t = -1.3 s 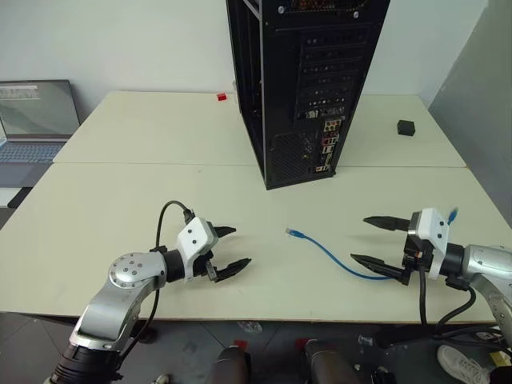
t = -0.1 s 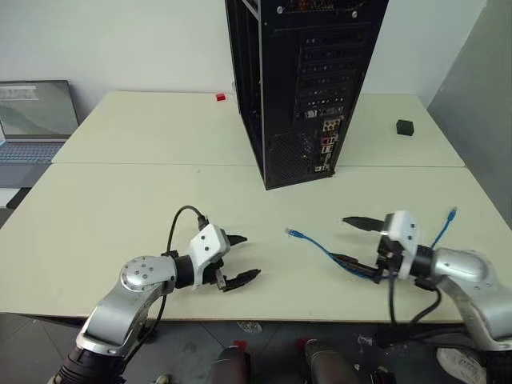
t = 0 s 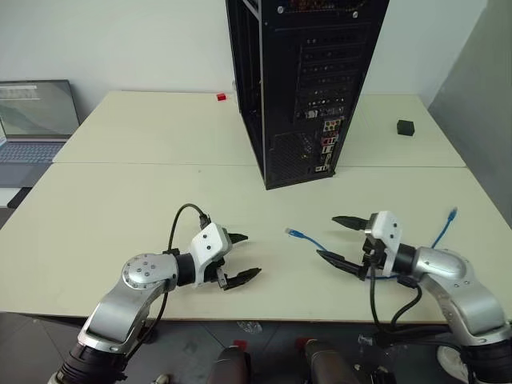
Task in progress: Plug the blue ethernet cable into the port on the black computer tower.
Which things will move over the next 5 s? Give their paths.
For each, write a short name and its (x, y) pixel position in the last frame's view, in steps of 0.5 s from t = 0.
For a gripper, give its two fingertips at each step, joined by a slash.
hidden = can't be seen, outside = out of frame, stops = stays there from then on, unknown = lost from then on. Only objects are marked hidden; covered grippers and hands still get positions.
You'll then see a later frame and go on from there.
blue ethernet cable: (374, 254) (374, 254) (373, 254) (372, 254) (372, 254) (373, 254) (369, 253) (363, 252) (359, 252) (361, 258) (362, 261)
left gripper: (248, 238)/(262, 269) (248, 234)/(262, 266) (248, 231)/(262, 263) (248, 229)/(262, 260) (249, 229)/(263, 260) (250, 229)/(264, 261) (256, 234)/(265, 258) (262, 241)/(266, 254) (266, 246)/(267, 252) (270, 251)/(269, 258) (272, 255)/(270, 263)
right gripper: (332, 218)/(316, 250) (320, 225)/(309, 246) (307, 231)/(302, 242) (295, 232)/(294, 238) (299, 234)/(298, 239) (303, 236)/(302, 241) (298, 238)/(297, 242) (291, 241)/(290, 245) (286, 242)/(286, 246) (292, 231)/(288, 251) (291, 225)/(283, 253)

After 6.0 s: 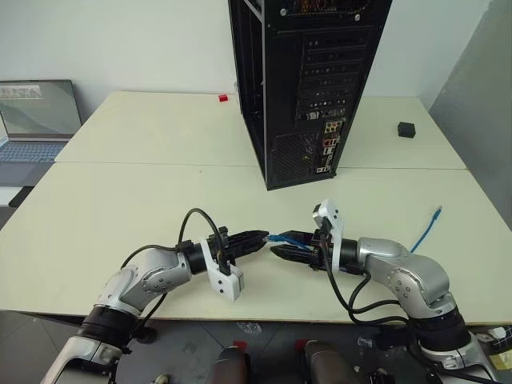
blue ethernet cable: (357, 250) (355, 254) (359, 255) (371, 236) (383, 222) (384, 221) (383, 220) (382, 219) (378, 218) (374, 216) (370, 214)
left gripper: (269, 233)/(266, 241) (268, 237)/(265, 245) (271, 231)/(271, 254) (272, 199)/(286, 226) (271, 168)/(298, 190) (274, 160)/(306, 182) (278, 162)/(310, 185) stops
right gripper: (277, 235)/(270, 248) (277, 242)/(272, 248) (285, 237)/(280, 243) (315, 184)/(312, 189) (335, 154)/(330, 157) (338, 152)/(334, 155) (335, 150)/(330, 153) (334, 149)/(330, 152) (331, 147)/(326, 150) (327, 145)/(322, 148) (323, 144)/(318, 147)

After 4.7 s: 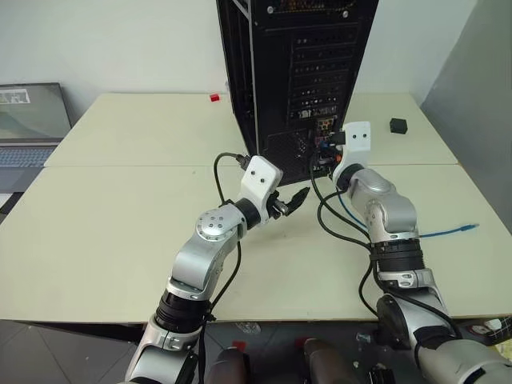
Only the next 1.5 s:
left gripper: (277, 163)/(310, 187) (277, 163)/(309, 186) (268, 163)/(300, 187) (250, 161)/(278, 184)
right gripper: (326, 144)/(321, 147) (322, 143)/(317, 146) (338, 143)/(322, 154) (354, 143)/(327, 160)

